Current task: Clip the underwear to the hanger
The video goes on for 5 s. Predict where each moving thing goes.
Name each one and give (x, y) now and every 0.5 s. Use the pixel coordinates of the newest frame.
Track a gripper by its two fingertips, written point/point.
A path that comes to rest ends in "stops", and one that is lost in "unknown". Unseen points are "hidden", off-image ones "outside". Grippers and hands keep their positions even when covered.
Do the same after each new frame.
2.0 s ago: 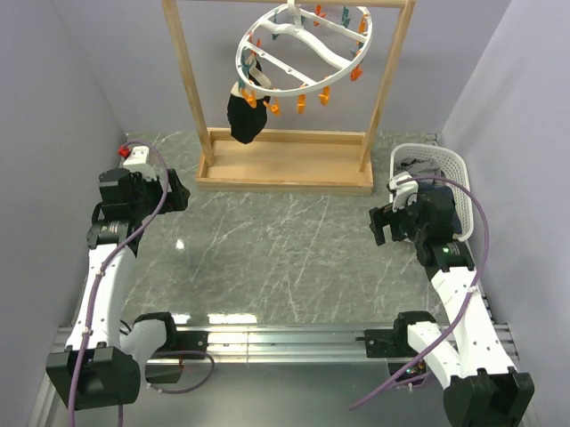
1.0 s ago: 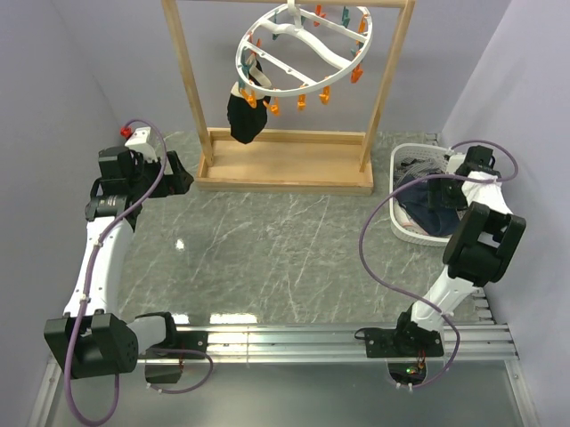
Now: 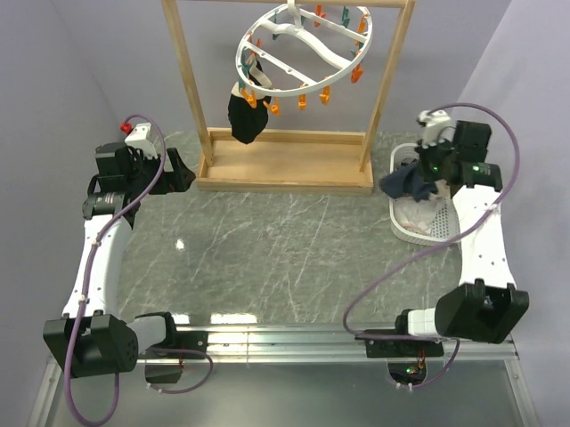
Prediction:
navy underwear with beige waistband: (411, 182) (313, 238) (313, 270) (313, 270) (313, 270) (313, 270) (293, 262) (285, 256) (285, 256) (285, 256) (285, 237)
robot's left gripper: (165, 176)/(194, 175) (173, 178)/(200, 182) (221, 206)/(238, 223) (280, 198)/(292, 210) (306, 222)/(312, 234) (308, 231)/(308, 231) (258, 218)/(258, 218) (225, 213)/(245, 212) (239, 214)/(252, 214) (248, 221)/(255, 220) (243, 193)/(243, 193)
robot's right gripper: (418, 168)/(418, 168) (331, 229)/(331, 229) (341, 269)/(351, 246) (352, 266)/(363, 255) (351, 268)/(362, 259) (353, 266)/(364, 257) (344, 252)/(355, 246) (330, 236)/(341, 233) (325, 236)/(335, 234) (322, 234)/(328, 233) (333, 206)/(333, 206)

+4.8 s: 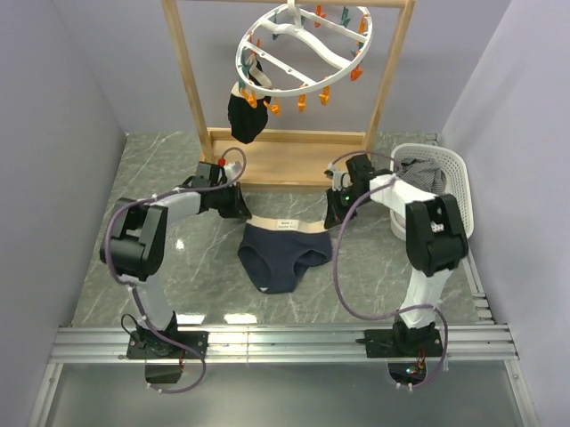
navy underwear with beige waistband: (284, 253) (288, 205) (286, 222) (283, 249) stops
robot's left gripper: (251, 215)/(251, 215) (234, 167)/(234, 167) (232, 201)/(232, 201) (242, 216)/(242, 216) (222, 195)/(238, 196) (208, 128)/(229, 129) (229, 118)/(252, 119) (236, 111)/(259, 111) (241, 90)/(260, 89) (249, 87)/(252, 87) (252, 92)/(255, 92)
robot's right gripper: (326, 226)/(326, 226) (347, 180)/(347, 180) (341, 209)/(341, 209) (330, 218)/(330, 218) (327, 207)/(341, 202) (330, 164)/(351, 151) (320, 156)/(343, 144) (316, 157)/(339, 144) (308, 161)/(330, 146) (298, 163)/(319, 147) (275, 149)/(290, 133)

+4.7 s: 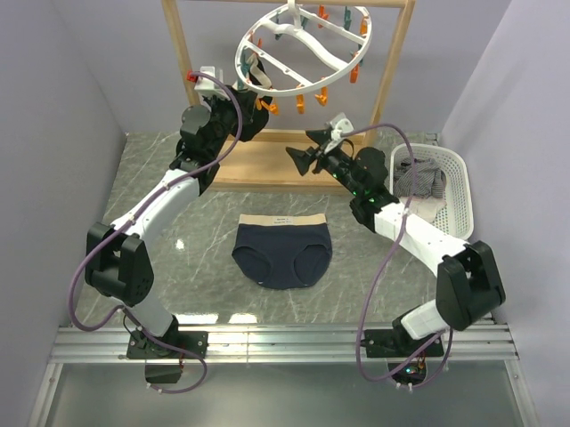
navy underwear with beige waistband: (282, 251) (282, 251) (282, 251) (282, 251) (282, 251) (282, 251) (283, 247) (281, 221) (276, 189) (273, 170) (270, 166)
robot's right gripper: (286, 147)/(304, 132) (262, 197)/(275, 178) (260, 230)/(274, 213) (256, 236)/(272, 219) (250, 226)/(270, 212) (254, 228)/(270, 217) (268, 225)/(268, 225) (267, 177)/(267, 177) (268, 152)/(268, 152) (265, 131)/(265, 131) (264, 130)/(264, 130)

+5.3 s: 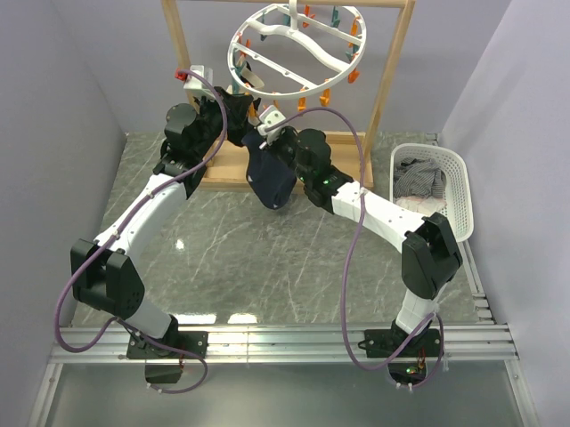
navy underwear with beige waistband: (271, 166) (271, 165) (271, 166) (271, 167) (272, 168) (271, 164) (272, 159) (272, 157) (271, 157) (271, 157) (263, 154)
robot's left gripper: (247, 96)/(249, 96) (247, 96)/(249, 96) (247, 96)/(249, 96) (247, 96)/(250, 96) (247, 96)/(250, 96) (247, 96)/(250, 96) (247, 96)/(250, 96) (247, 97)/(252, 97) (243, 97)/(254, 98) (228, 96)/(251, 96) (210, 104)/(235, 104)
robot's right gripper: (264, 128)/(264, 128) (262, 128)/(262, 128) (262, 130)/(262, 130) (264, 132)/(264, 132) (264, 132)/(264, 132) (262, 125)/(262, 125) (265, 115)/(265, 115) (265, 116)/(265, 116) (265, 117)/(265, 117) (263, 116)/(263, 116) (257, 127)/(265, 119)

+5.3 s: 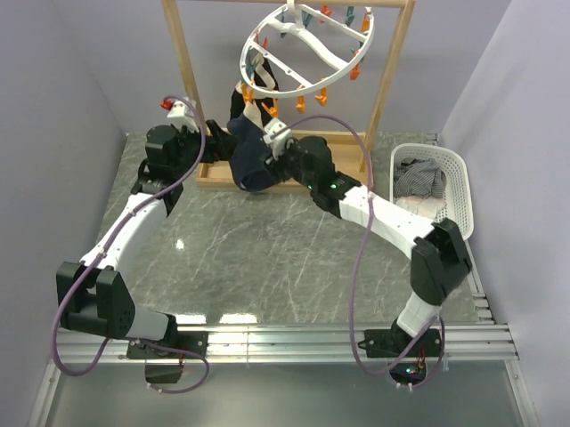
navy underwear with beige waistband: (252, 149) (256, 150) (259, 150) (259, 148) (257, 148) (258, 148) (258, 147) (256, 146) (259, 144) stops
black underwear with beige waistband: (254, 95) (257, 93) (261, 90) (263, 90) (264, 91) (263, 91) (261, 91) (261, 91) (263, 90) stops
robot's left gripper: (216, 138)/(239, 138) (230, 150)/(253, 152) (251, 154)/(274, 155) (255, 151)/(255, 151) (250, 152)/(250, 152) (255, 153)/(255, 153) (256, 151)/(256, 151) (254, 150)/(254, 150) (250, 151)/(250, 151) (253, 148)/(253, 148) (261, 153)/(261, 153)
robot's right gripper: (263, 163)/(275, 149) (297, 174)/(307, 168) (288, 160)/(297, 160) (281, 139)/(290, 142) (275, 136)/(282, 144) (273, 143)/(278, 155) (268, 146)/(269, 158) (265, 147)/(265, 147) (282, 143)/(282, 143) (277, 149)/(277, 149) (261, 169)/(261, 169)

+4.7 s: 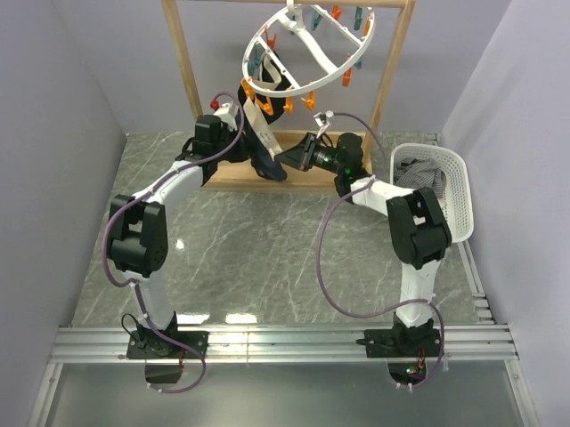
navy underwear with beige waistband: (264, 142) (262, 144) (259, 146) (259, 145) (259, 145) (259, 145) (258, 145) (257, 145) (265, 153) (268, 158) (275, 153)
robot's left gripper: (257, 151)/(257, 151) (264, 155)/(264, 155) (274, 156)/(274, 156) (268, 154)/(275, 150) (249, 161)/(259, 157) (255, 169)/(267, 170) (262, 175)/(270, 176) (267, 169)/(267, 169) (268, 162)/(268, 162) (265, 164)/(265, 164) (257, 168)/(257, 168)
robot's right gripper: (274, 157)/(274, 157) (260, 180)/(260, 180) (267, 192)/(267, 192) (270, 187)/(270, 187) (270, 187)/(270, 187) (269, 188)/(269, 188) (267, 188)/(267, 188) (280, 181)/(293, 170) (281, 185)/(297, 170) (285, 180)/(285, 180) (286, 178)/(286, 178)

